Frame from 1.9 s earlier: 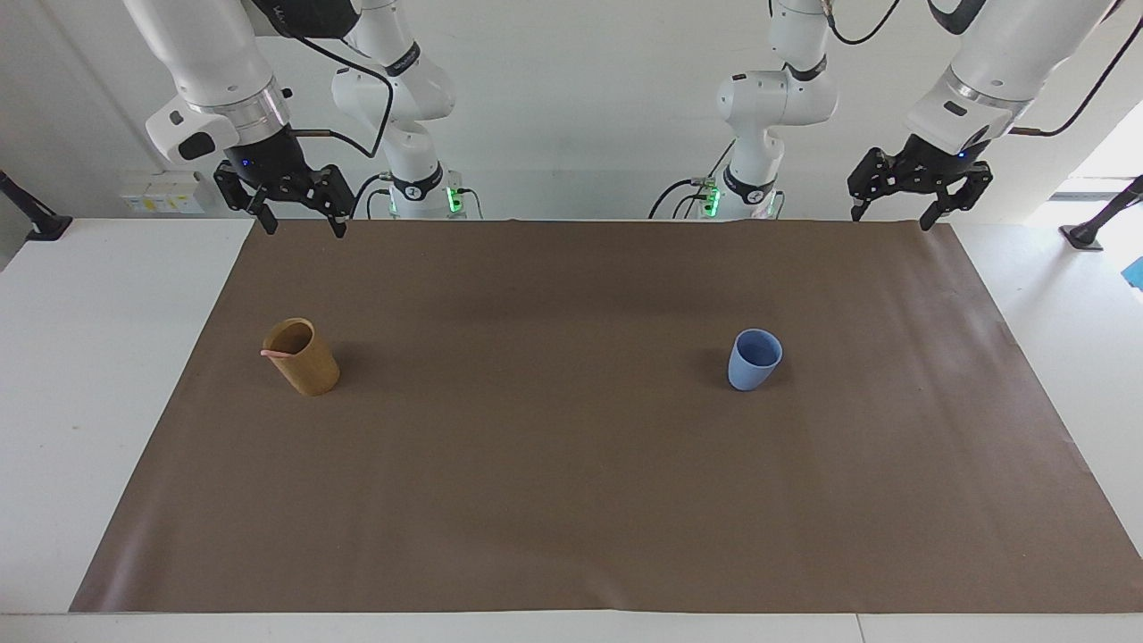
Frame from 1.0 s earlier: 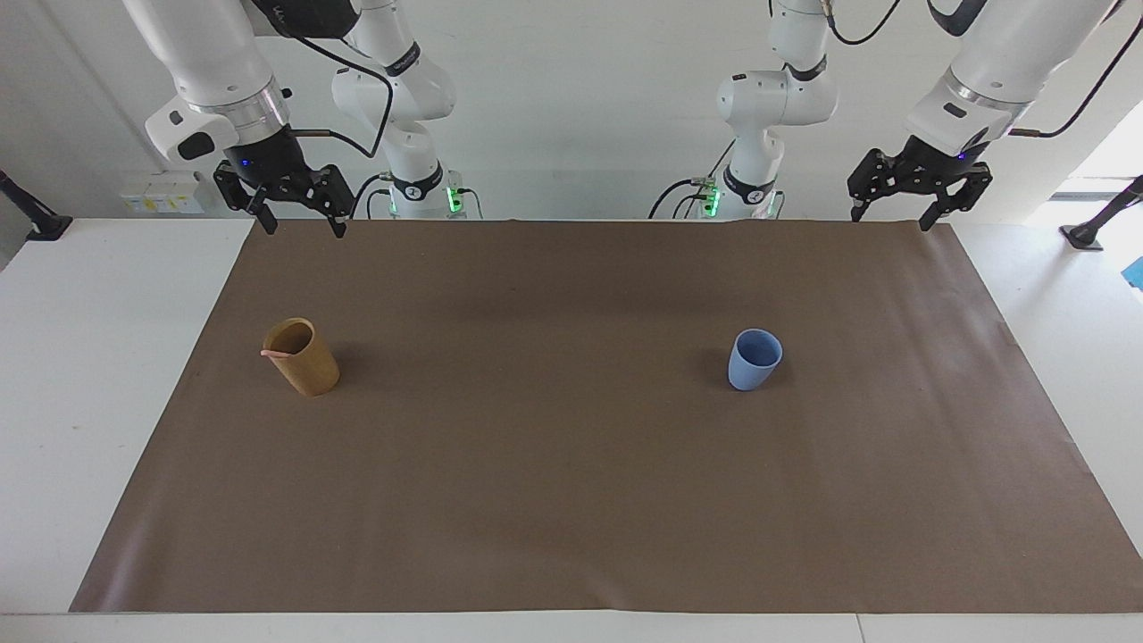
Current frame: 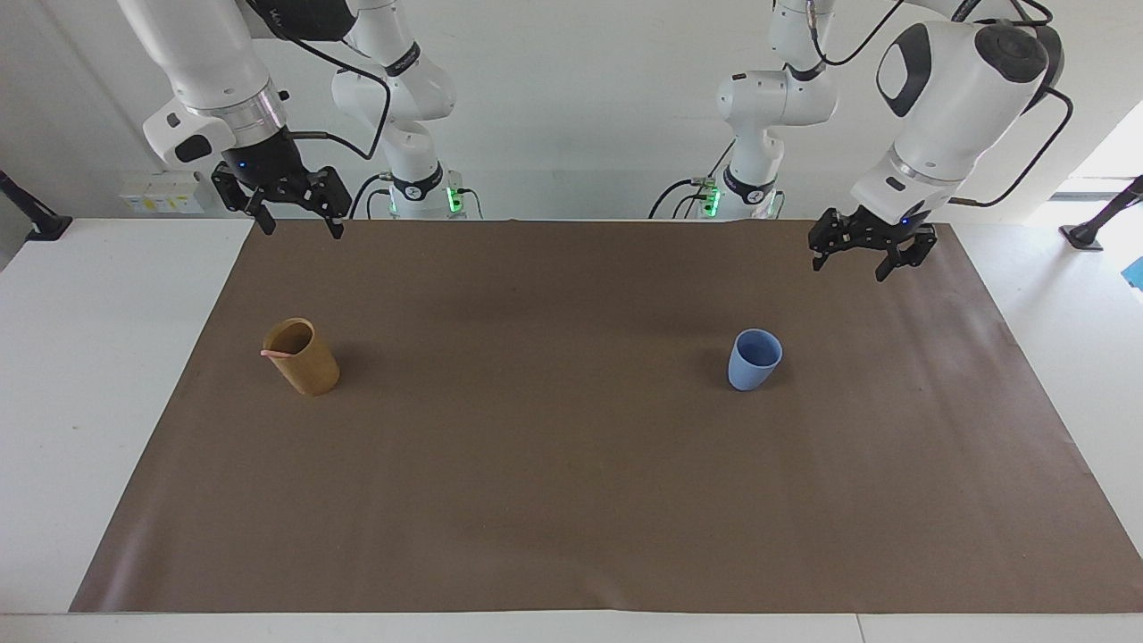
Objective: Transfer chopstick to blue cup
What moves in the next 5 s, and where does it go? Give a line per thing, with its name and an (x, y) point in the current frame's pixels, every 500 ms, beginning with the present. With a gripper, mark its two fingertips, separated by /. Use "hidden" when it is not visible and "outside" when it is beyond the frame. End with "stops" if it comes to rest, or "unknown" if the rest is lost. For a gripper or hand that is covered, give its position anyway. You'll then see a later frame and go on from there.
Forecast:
blue cup: (754, 359) (754, 359) (754, 359) (754, 359) (755, 360) (736, 364) (703, 361) (637, 346) (578, 350) (564, 356) (563, 357)
robot's left gripper: (822, 265)/(881, 274) (793, 312)/(848, 322) (776, 350)/(828, 357) (761, 357)/(810, 361) (779, 363)/(787, 364) (778, 370)/(781, 370) (683, 352)/(685, 352) (613, 347)/(616, 348) (590, 356)/(593, 356) (583, 358)/(585, 359) (580, 359)/(588, 361)
robot's right gripper: (273, 230)/(337, 233) (269, 229)/(332, 233) (268, 229)/(331, 233) (269, 229)/(332, 234) (269, 228)/(332, 232) (267, 228)/(330, 232) (264, 227)/(327, 231) (261, 227)/(323, 231) (260, 227)/(323, 231) (252, 238)/(317, 241) (222, 271)/(290, 270)

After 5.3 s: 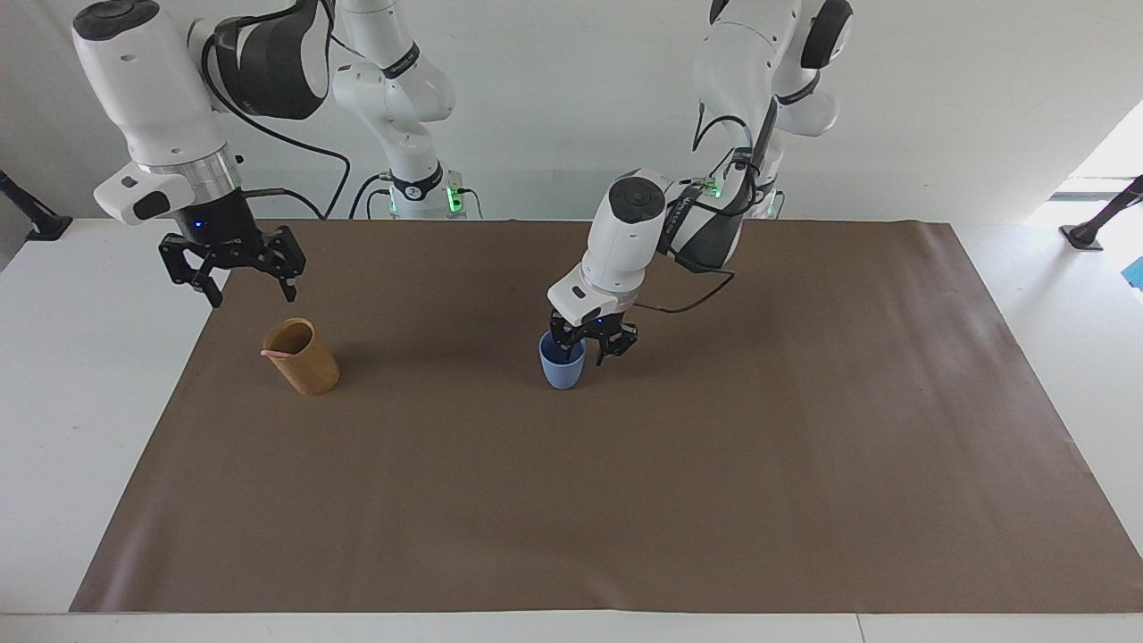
pink chopstick: (289, 359) (289, 359) (289, 359) (289, 359) (289, 359) (285, 355) (277, 342) (287, 306) (325, 288) (417, 282) (492, 300)
robot's left gripper: (566, 358)/(598, 364) (588, 341)/(640, 347) (694, 313)/(750, 318) (791, 317)/(847, 322) (850, 294)/(909, 300) (864, 228)/(929, 235) (865, 207)/(932, 214) stops
robot's right gripper: (218, 306)/(288, 301) (211, 347)/(278, 341) (229, 360)/(273, 356) (249, 361)/(286, 357) (254, 358)/(272, 356) (258, 357)/(263, 357) (240, 322)/(246, 322) (255, 289)/(261, 288) (331, 277)/(337, 276) (423, 273)/(428, 273) (471, 294)/(476, 295)

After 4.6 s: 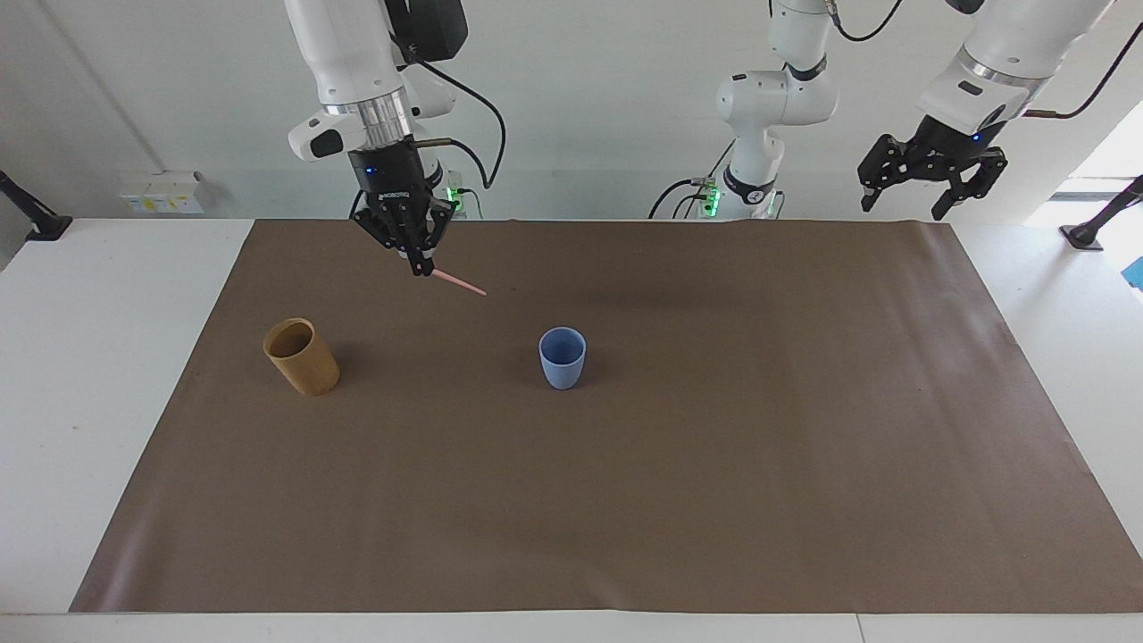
pink chopstick: (455, 280) (500, 305) (516, 319) (533, 333) (547, 346) (555, 345) (552, 355) stops
robot's right gripper: (436, 277)/(441, 278) (475, 293)/(480, 293) (492, 308)/(497, 309) (505, 328)/(510, 328) (527, 331)/(532, 331) (532, 330)/(539, 330) (525, 330)/(545, 330) (507, 329)/(545, 329) (421, 294)/(479, 303) (312, 243)/(374, 251) (298, 236)/(362, 243)

